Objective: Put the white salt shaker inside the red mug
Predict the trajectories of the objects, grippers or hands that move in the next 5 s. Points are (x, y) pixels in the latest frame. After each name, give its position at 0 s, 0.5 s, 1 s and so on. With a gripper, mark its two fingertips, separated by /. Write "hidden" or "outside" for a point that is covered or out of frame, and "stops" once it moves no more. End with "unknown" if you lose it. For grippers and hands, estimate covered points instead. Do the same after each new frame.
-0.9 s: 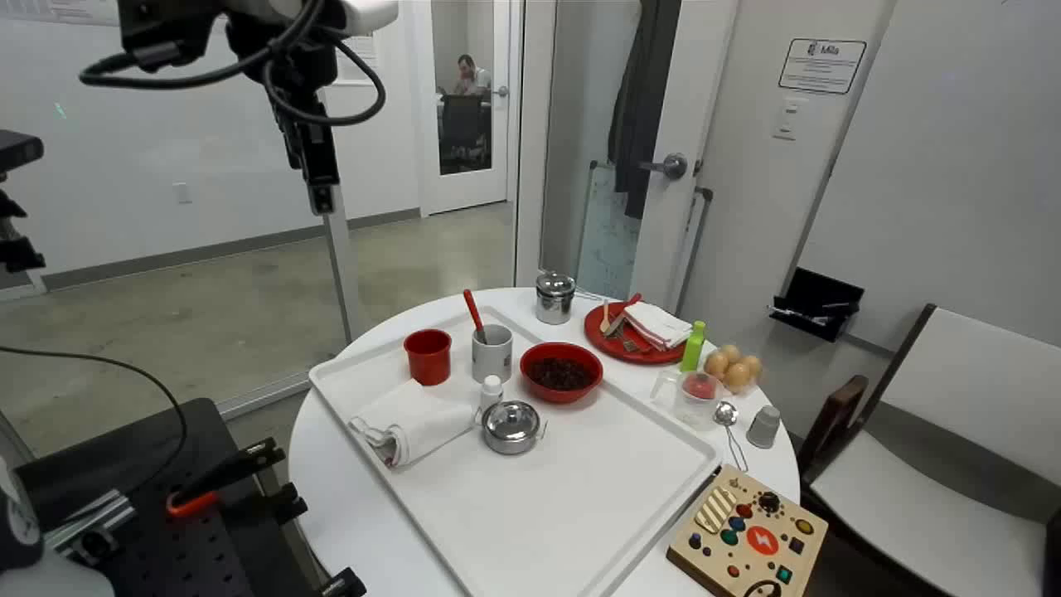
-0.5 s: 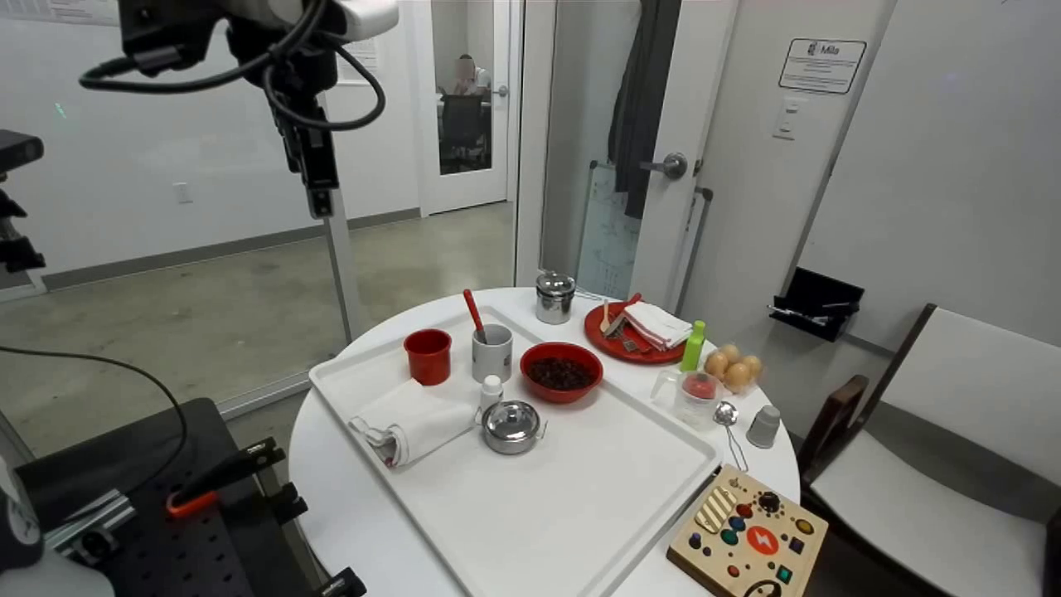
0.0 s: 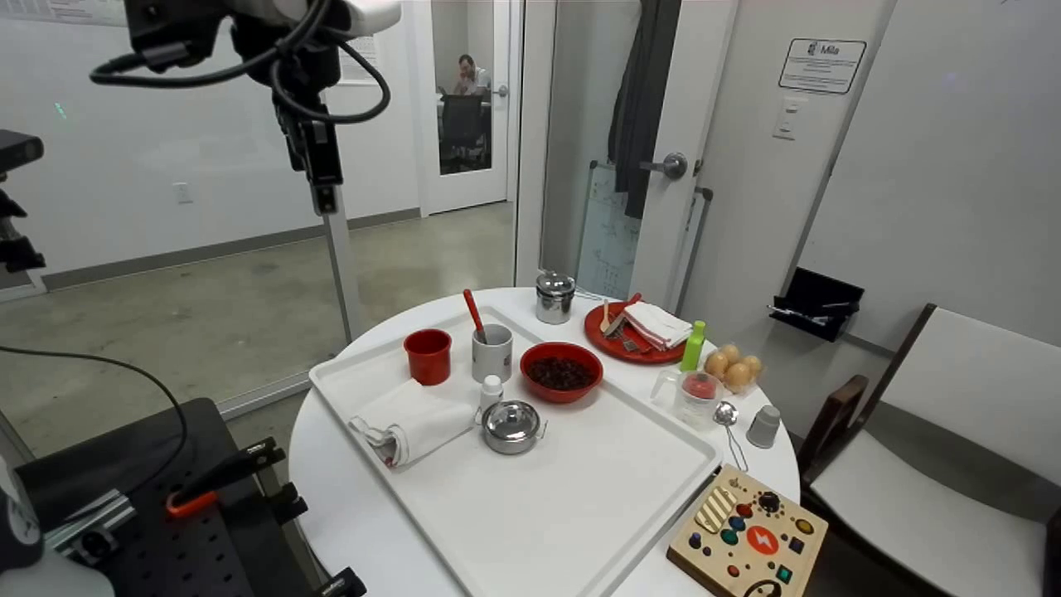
gripper: (331, 212)/(308, 172) (366, 229)/(333, 201) (434, 275)/(404, 253) (445, 290)/(417, 268) (448, 324)/(423, 300) (482, 356)/(458, 332) (501, 375)/(478, 352) (503, 382)/(480, 360) (503, 384)/(481, 361) (500, 388)/(481, 361) (498, 399)/(480, 372)

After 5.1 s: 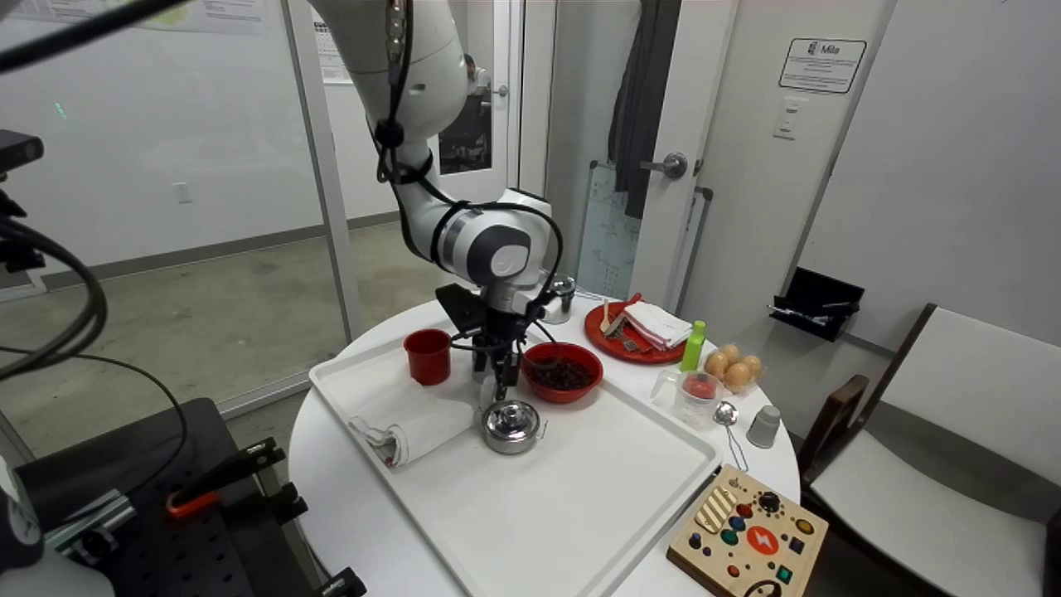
white salt shaker: (491, 396) (491, 396) (491, 396) (488, 392) (470, 370) (448, 351) (436, 334) (435, 331) (438, 336) (435, 351) (433, 358)
gripper: (498, 400)/(480, 373) (495, 401)/(480, 378) (493, 397)/(485, 385) (491, 392)/(483, 380) (473, 370)/(462, 360) (453, 348)/(439, 341) (440, 330)/(424, 326) (440, 322)/(423, 318) (446, 334)/(430, 331) (456, 334)/(427, 329) (466, 330)/(427, 324)

